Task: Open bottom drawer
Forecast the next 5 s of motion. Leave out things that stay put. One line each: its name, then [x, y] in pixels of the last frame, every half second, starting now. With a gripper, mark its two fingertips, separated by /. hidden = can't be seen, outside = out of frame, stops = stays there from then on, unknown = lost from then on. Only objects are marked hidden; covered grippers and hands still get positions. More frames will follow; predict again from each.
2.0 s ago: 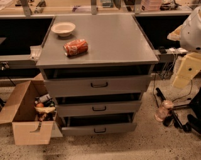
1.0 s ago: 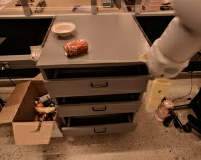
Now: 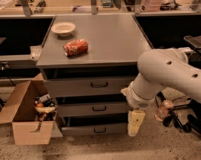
robot gripper with yellow fingers: [121, 91]/[131, 135] [116, 97]/[128, 140] [111, 104]/[125, 145] [106, 112]/[120, 150] [100, 120]/[116, 155] [102, 120]/[116, 155] [108, 122]/[121, 157] [113, 124]/[124, 157] [114, 125]/[124, 157] [114, 125]/[123, 154] [113, 124]/[122, 151]

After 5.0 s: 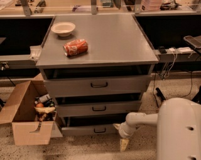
grey drawer with black handle: [99, 125] [99, 125] [99, 125] [99, 125] [99, 125] [99, 126] [99, 128] [99, 133] stops
robot gripper with yellow fingers: [113, 124]/[122, 151] [114, 123]/[121, 149] [114, 121]/[120, 146] [114, 120]/[119, 144] [114, 120]/[118, 143] [114, 123]/[117, 139] [113, 127]/[114, 136] [112, 138]/[114, 144] [112, 140]/[114, 146] [112, 139]/[114, 147] [111, 135]/[116, 150]

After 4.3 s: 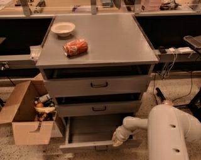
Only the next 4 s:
grey drawer with black handle: [100, 134] [100, 134] [100, 134] [100, 134] [100, 134] [100, 136] [100, 139] stops
robot gripper with yellow fingers: [112, 140]/[113, 146] [112, 136]/[115, 149] [111, 132]/[117, 153] [112, 132]/[119, 156] [115, 138]/[121, 159] [116, 143]/[119, 156] [118, 148]/[120, 157] [118, 148]/[121, 159] [117, 142]/[125, 159]

